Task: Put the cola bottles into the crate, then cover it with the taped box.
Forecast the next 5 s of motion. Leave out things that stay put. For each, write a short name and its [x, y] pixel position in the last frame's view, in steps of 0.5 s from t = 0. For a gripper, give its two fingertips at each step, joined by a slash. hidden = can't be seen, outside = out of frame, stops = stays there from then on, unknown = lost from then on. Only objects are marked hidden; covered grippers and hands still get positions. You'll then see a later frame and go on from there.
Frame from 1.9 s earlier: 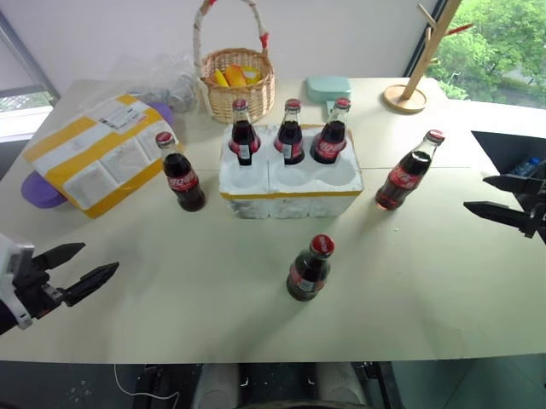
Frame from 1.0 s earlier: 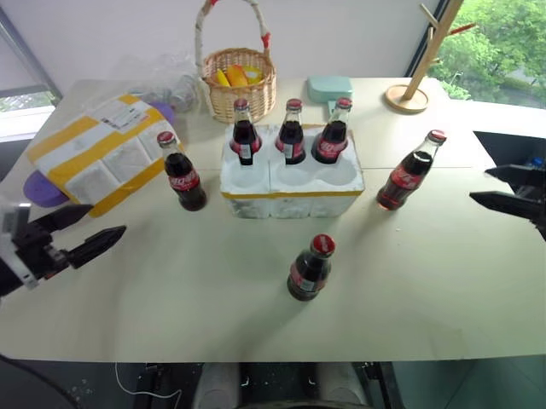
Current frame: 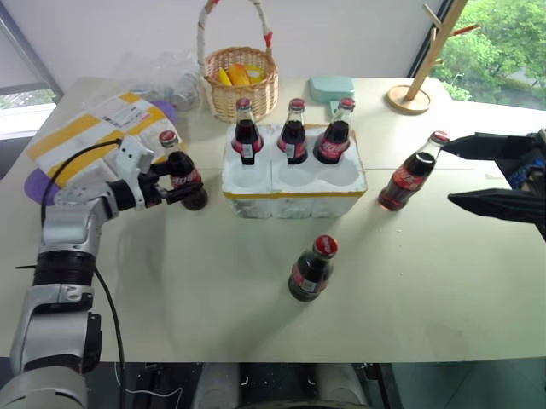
glass cola bottle: [183, 174] [183, 175] [214, 113] [245, 134] [249, 153] [248, 162] stops
glass cola bottle: [311, 270] [311, 270] [311, 270] [311, 270] [311, 270] [311, 270] [311, 270] [311, 270] [313, 269] [329, 169] [313, 147]
left gripper: [177, 165]/[204, 183] [187, 171]/[208, 189] [225, 122]/[245, 142] [252, 140]/[267, 164] [237, 148]/[249, 176] [209, 141]/[219, 173] [214, 161]/[220, 197] [226, 188]/[230, 229] [234, 204]/[236, 247] [237, 194]/[241, 237] [237, 186]/[244, 229]
right gripper: [440, 148]/[447, 197] [436, 150]/[441, 200] [426, 156]/[429, 204] [426, 162]/[424, 208] [423, 175]/[417, 216] [419, 195]/[408, 231] [381, 215]/[372, 252] [336, 236]/[329, 276] [310, 249]/[302, 288] [325, 163]/[307, 189] [311, 144]/[293, 165]

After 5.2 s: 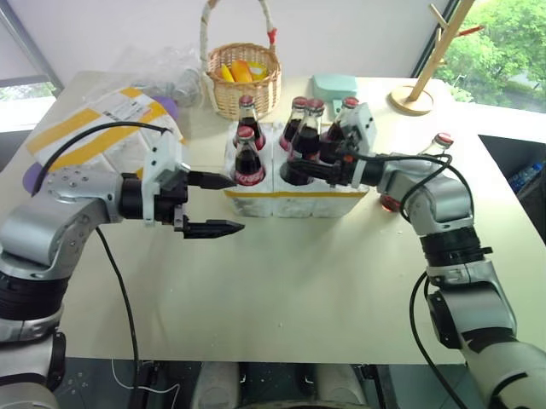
glass cola bottle: [304, 147] [296, 163] stops
glass cola bottle: [412, 174] [412, 174] [412, 174] [412, 174] [412, 169] [409, 143] [389, 116] [347, 143] [337, 159] [341, 163] [341, 163]
left gripper: [237, 184]/[245, 226] [243, 177]/[252, 221] [257, 170]/[262, 213] [264, 168]/[270, 211] [262, 169]/[267, 213] [258, 168]/[265, 211] [255, 167]/[263, 210] [252, 165]/[260, 208] [227, 160]/[242, 201] [113, 150]/[144, 181] [43, 187]/[55, 212]
right gripper: [303, 145]/[287, 164] [299, 150]/[279, 176] [375, 181]/[349, 203] [439, 189]/[405, 196] [422, 164]/[395, 170] [413, 137]/[388, 144] [387, 112]/[363, 122] [346, 138]/[324, 155] [348, 143]/[319, 168] [389, 131]/[365, 160] [387, 133]/[380, 176]

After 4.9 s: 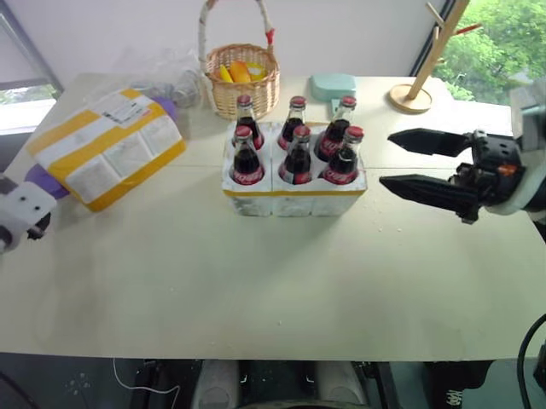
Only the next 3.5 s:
white foam box with yellow tape: [104, 151] [104, 151] [114, 114] [127, 67] [301, 55] [309, 118] [303, 133] [297, 133]
left gripper: [41, 189]/[53, 215] [51, 176]/[65, 199] [48, 139]/[58, 155] [44, 92]/[53, 105] [188, 58]/[189, 70] [217, 99]/[217, 109] [205, 125]/[208, 141] [147, 152]/[163, 183]
right gripper: [386, 138]/[379, 179] [389, 114]/[386, 163] [396, 130]/[391, 175] [401, 150]/[392, 193] [404, 156]/[392, 198] [400, 147]/[387, 187] [400, 156]/[388, 193] [405, 168]/[393, 204]

